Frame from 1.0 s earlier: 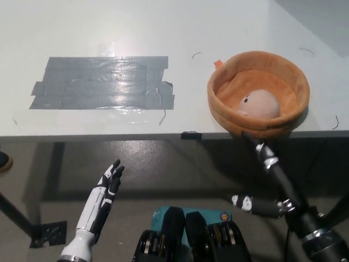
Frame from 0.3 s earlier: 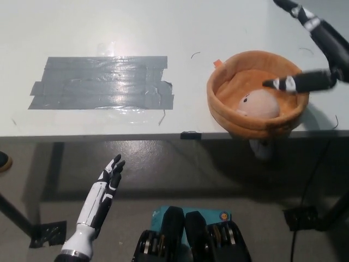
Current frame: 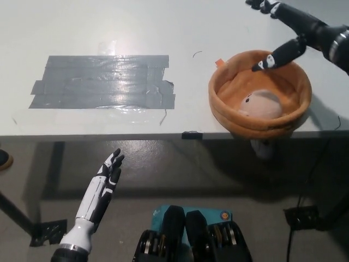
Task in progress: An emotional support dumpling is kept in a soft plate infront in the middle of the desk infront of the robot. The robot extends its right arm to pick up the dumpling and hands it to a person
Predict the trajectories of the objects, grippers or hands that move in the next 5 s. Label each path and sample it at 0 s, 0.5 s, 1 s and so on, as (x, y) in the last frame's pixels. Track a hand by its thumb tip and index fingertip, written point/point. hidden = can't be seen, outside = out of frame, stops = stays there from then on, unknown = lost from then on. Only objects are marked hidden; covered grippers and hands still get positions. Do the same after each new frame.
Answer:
pale pink plush dumpling: (260, 106) (260, 106) (258, 108) (259, 108) (263, 106) (267, 102) (268, 97) hidden hidden (176, 42) (169, 68)
left white robot hand: (119, 168)/(119, 148) (120, 166)/(119, 146) (120, 165)/(119, 146) (120, 164)/(119, 145) (119, 161)/(119, 142) (119, 159)/(119, 140) (122, 153)/(121, 134) (125, 142)/(126, 122) (128, 145)/(129, 125) (133, 147)/(132, 127) (135, 149)/(132, 128)
right black robot hand: (252, 69)/(246, 2) (245, 105)/(232, 56) (247, 123)/(239, 85) (250, 124)/(247, 91) (255, 120)/(259, 89) (257, 112)/(267, 84) (255, 106)/(267, 79) outside (201, 0)/(204, 0) (168, 42)/(174, 19) (155, 79)/(163, 45)
human hand: outside outside outside outside outside outside outside (168, 38)/(183, 68) (145, 88)/(165, 118) (140, 89)/(160, 115) (140, 84)/(156, 107)

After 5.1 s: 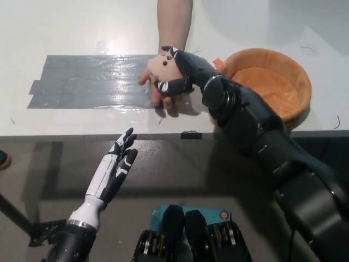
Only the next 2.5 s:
pale pink plush dumpling: (167, 71) (177, 51) hidden hidden hidden hidden
left white robot hand: (135, 149)/(133, 128) (138, 157)/(132, 135) (142, 163)/(131, 140) (143, 152)/(132, 129) (142, 147)/(133, 125) (139, 162)/(133, 141)
right black robot hand: (154, 83)/(162, 48) (152, 73)/(161, 23) (150, 33)/(174, 2) (179, 60)/(210, 1) (221, 138)/(252, 66) (233, 190)/(263, 132)
human hand: (140, 83)/(156, 106) (154, 47)/(166, 72) outside outside outside outside

